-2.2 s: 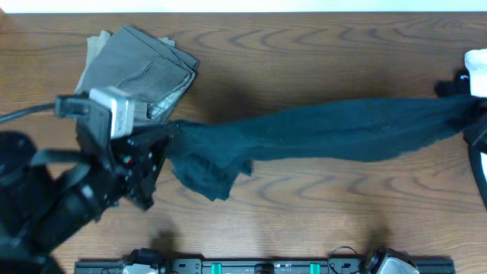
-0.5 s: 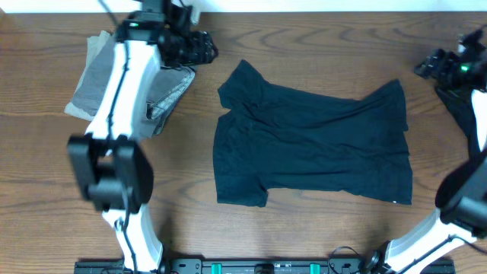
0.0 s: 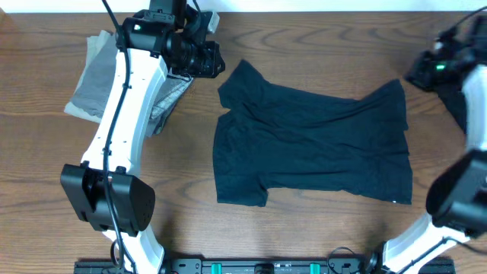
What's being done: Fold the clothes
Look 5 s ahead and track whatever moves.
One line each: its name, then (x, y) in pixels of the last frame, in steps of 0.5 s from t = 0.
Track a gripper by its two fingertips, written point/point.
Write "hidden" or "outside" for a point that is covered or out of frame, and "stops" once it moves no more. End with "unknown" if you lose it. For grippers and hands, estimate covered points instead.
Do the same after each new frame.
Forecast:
dark teal T-shirt: (307, 142) (307, 142) (312, 136) (318, 130) stops
robot's left gripper: (217, 67)/(224, 67) (216, 73)/(223, 73) (216, 74)/(223, 74) (222, 73)/(238, 75) (224, 94)/(239, 96) (214, 139)/(232, 139) (221, 192)/(236, 191) (233, 197)/(244, 197) (235, 202)/(235, 202) (229, 187)/(229, 187) (230, 187)/(231, 187)
robot's right gripper: (401, 78)/(401, 78) (374, 98)/(374, 98) (382, 72)/(382, 72) (385, 58)/(389, 63) (409, 59)/(422, 67) (404, 105)/(426, 119) (379, 146)/(399, 161) (379, 145)/(399, 160) (385, 145)/(406, 161) (396, 165)/(417, 185) (392, 181)/(405, 198)

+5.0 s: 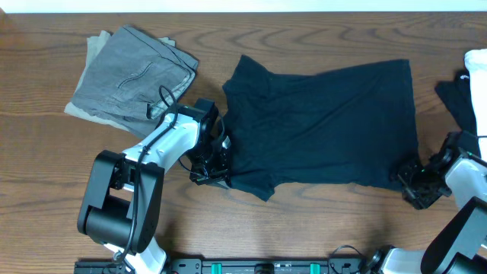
dark teal T-shirt: (320, 127) (320, 128) (319, 129) (314, 131) (311, 131) (311, 132) (310, 132) (311, 132) (311, 132) (311, 132) (312, 127)
robot's left gripper: (230, 187)/(231, 187) (231, 187)/(232, 187) (230, 188)/(230, 188) (227, 188)/(228, 188) (221, 191)/(222, 191) (214, 196)/(223, 195) (226, 201)/(246, 209) (236, 198)/(250, 211) (248, 214)/(249, 217) (245, 208)/(245, 209) (242, 172)/(243, 172)
robot's right gripper: (392, 181)/(405, 198) (405, 188)/(408, 191) (412, 184)/(412, 184) (407, 176)/(407, 176) (414, 171)/(414, 171) (414, 170)/(414, 170) (415, 169)/(415, 169) (415, 168)/(415, 168) (416, 167)/(416, 167) (416, 167)/(416, 167) (419, 151)/(419, 151)

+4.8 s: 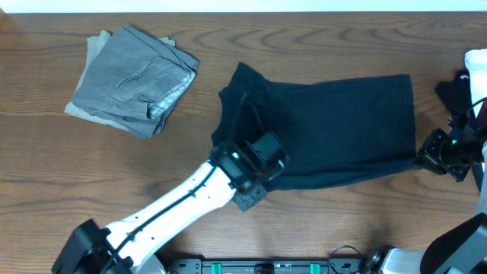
dark teal T-shirt: (311, 132) (314, 119) stops
robot's left gripper: (245, 187)/(245, 187) (243, 141)/(244, 142) (245, 131)/(246, 131) (241, 123)/(242, 123) (235, 115)/(235, 116) (215, 118)/(234, 133) (207, 138)/(230, 147) (224, 144)/(246, 151) (226, 144)/(248, 151) (226, 145)/(247, 151) (223, 149)/(241, 154)
robot's right gripper: (418, 160)/(418, 160) (425, 137)/(425, 137) (425, 127)/(425, 127) (400, 117)/(400, 117) (397, 117)/(398, 117) (386, 121)/(401, 135) (400, 142)/(415, 156) (415, 132)/(428, 141) (403, 145)/(410, 150) (406, 152)/(406, 152) (406, 152)/(406, 152)

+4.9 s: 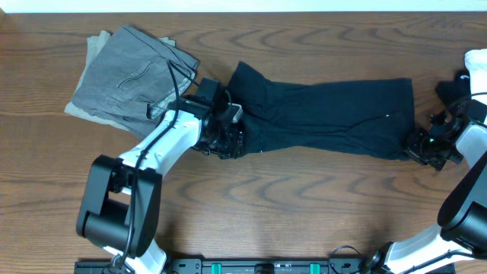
dark teal T-shirt: (314, 117) (314, 121) (314, 125) stops
robot's left gripper: (223, 147)/(243, 152) (231, 154)/(232, 154) (213, 144)/(214, 144) (204, 149)/(217, 150) (208, 90)/(230, 94) (230, 88)/(245, 89) (225, 87)/(239, 87) (226, 90)/(238, 90) (229, 94)/(238, 94) (238, 91)/(239, 91) (238, 73)/(238, 73)
robot's right gripper: (406, 152)/(406, 152) (406, 156)/(406, 156) (414, 164)/(415, 164) (412, 164)/(426, 176) (427, 117)/(436, 127) (397, 109)/(409, 119) (397, 109)/(409, 119) (397, 110)/(408, 119) (397, 110)/(408, 120) (397, 111)/(408, 120) (408, 101)/(420, 109)

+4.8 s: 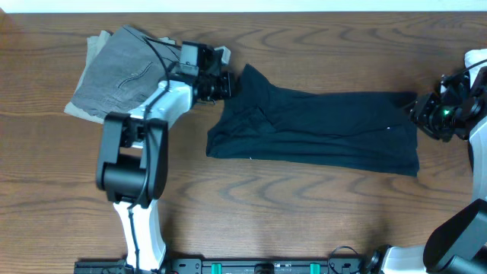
robot's left gripper: (240, 85)/(240, 85) (239, 69)/(240, 69) (239, 70)/(240, 69) (240, 70)/(240, 70) (240, 70)/(240, 70) (243, 71)/(244, 71) (244, 88)/(244, 88) (234, 107)/(235, 106) (230, 121)/(231, 121) (224, 126)/(237, 123) (210, 120)/(224, 116)
robot's right gripper: (401, 110)/(412, 118) (414, 85)/(426, 92) (406, 89)/(418, 96) (410, 87)/(421, 94) (408, 93)/(408, 93) (422, 80)/(422, 80) (421, 93)/(421, 93) (417, 115)/(417, 115) (424, 125)/(424, 125) (410, 119)/(437, 133) (413, 128)/(434, 141)

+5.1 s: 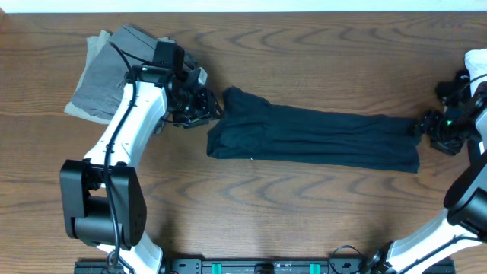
dark teal T-shirt: (308, 135) (308, 135) (321, 135) (322, 135) (306, 134) (300, 135) (300, 135) (300, 135) (300, 135) (302, 136) (270, 138)
robot's left gripper: (209, 119)/(223, 115) (207, 115)/(221, 111) (207, 114)/(221, 110) (184, 96)/(200, 91) (175, 90)/(192, 84) (175, 90)/(192, 84) (173, 97)/(192, 92) (223, 126)/(242, 124) (242, 134)/(260, 131) (259, 134)/(262, 134) (227, 136)/(228, 136)
robot's right gripper: (408, 132)/(428, 144) (401, 144)/(413, 151) (412, 145)/(412, 145) (431, 122)/(431, 122) (345, 124)/(345, 124) (299, 139)/(316, 135) (315, 129)/(330, 128) (337, 110)/(351, 113) (345, 104)/(359, 105) stops

